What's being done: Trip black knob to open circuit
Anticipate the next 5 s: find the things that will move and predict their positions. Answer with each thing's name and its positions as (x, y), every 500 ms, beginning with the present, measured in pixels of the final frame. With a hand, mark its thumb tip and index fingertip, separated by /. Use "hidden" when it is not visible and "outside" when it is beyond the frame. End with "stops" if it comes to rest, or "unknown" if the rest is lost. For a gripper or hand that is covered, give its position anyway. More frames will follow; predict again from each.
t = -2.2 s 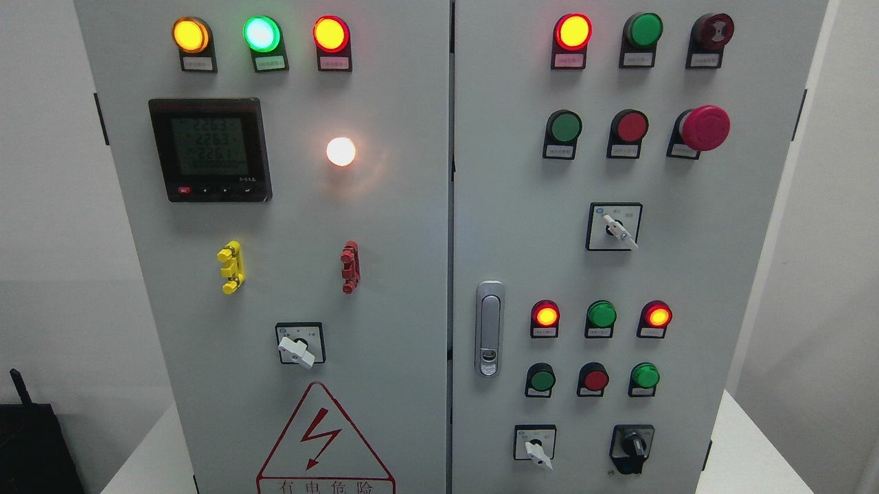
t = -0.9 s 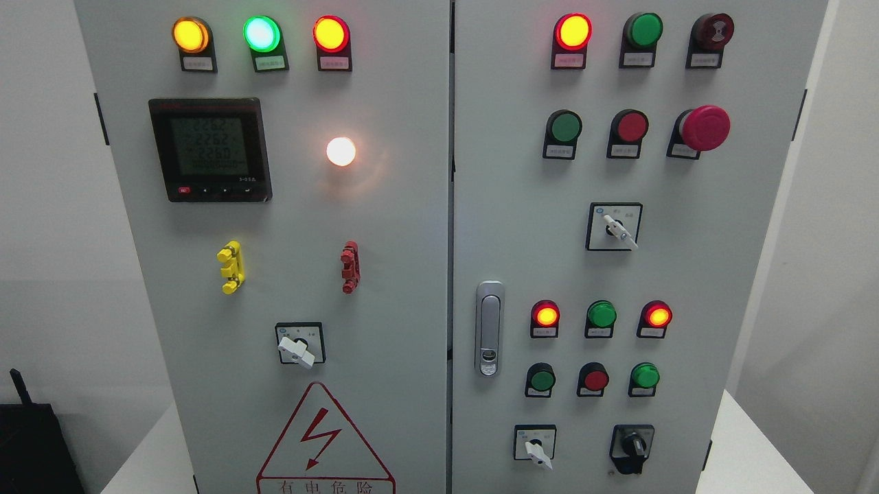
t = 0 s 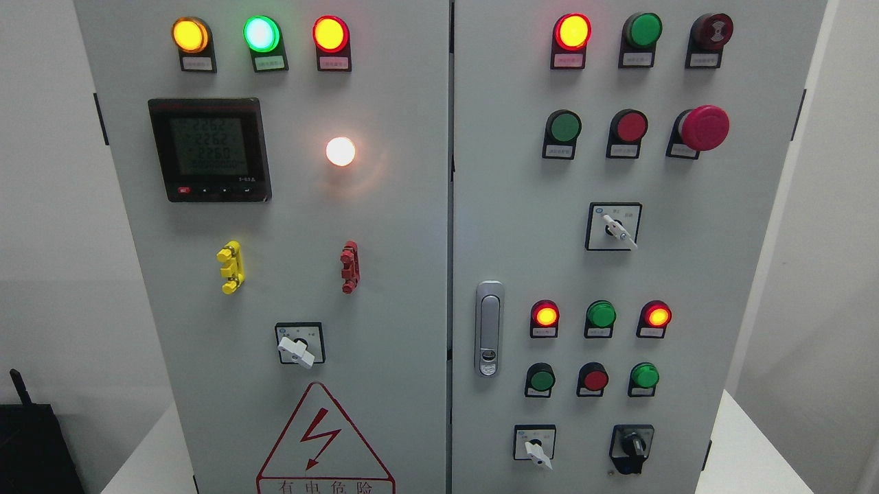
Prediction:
robot hand: outside outside outside outside outside outside (673, 493)/(670, 482) (669, 493)/(667, 478) (664, 493)/(661, 472) (658, 493)/(655, 467) (647, 493)/(644, 467)

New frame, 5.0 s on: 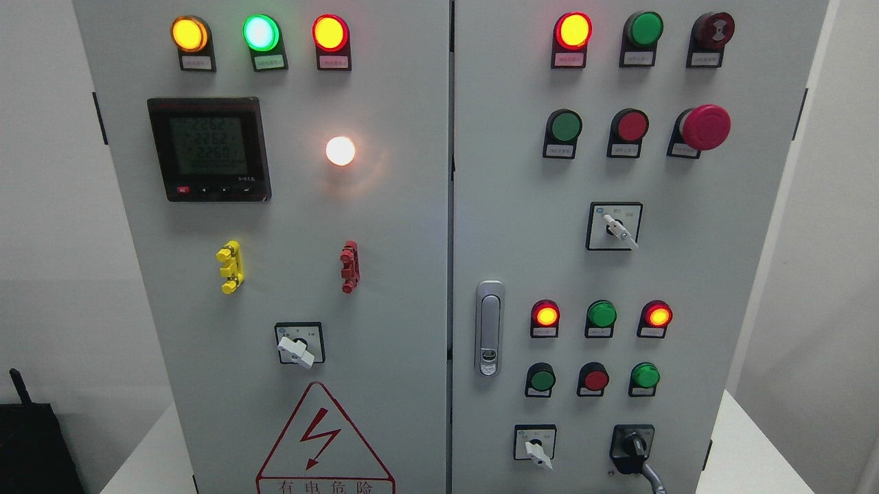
robot hand: (647, 493)/(644, 467) (645, 493)/(642, 467) (642, 493)/(640, 467) (640, 493)/(639, 466) (638, 493)/(638, 465) (634, 493)/(636, 465) (631, 493)/(632, 465) stops

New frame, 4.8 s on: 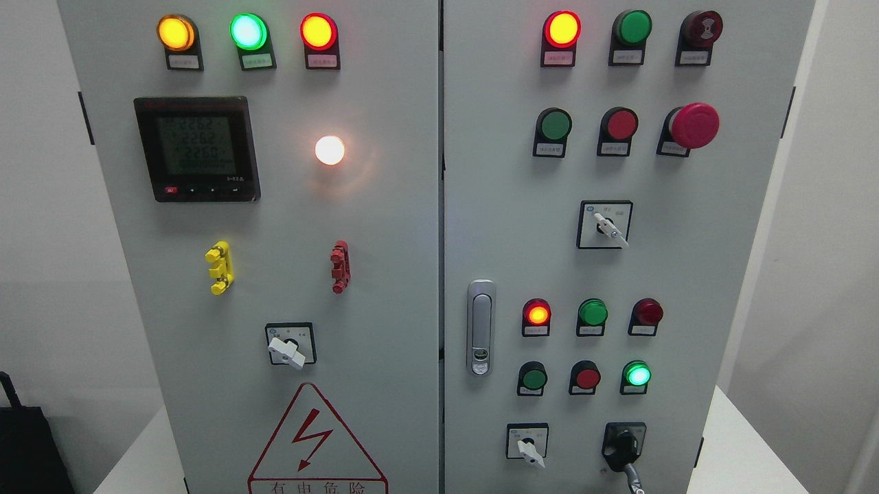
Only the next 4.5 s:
robot hand: (626, 493)/(628, 465) (627, 493)/(628, 465) (629, 493)/(631, 465) (636, 493)/(636, 464) (644, 493)/(642, 462) (652, 493)/(649, 464) (657, 493)/(654, 469) outside outside outside

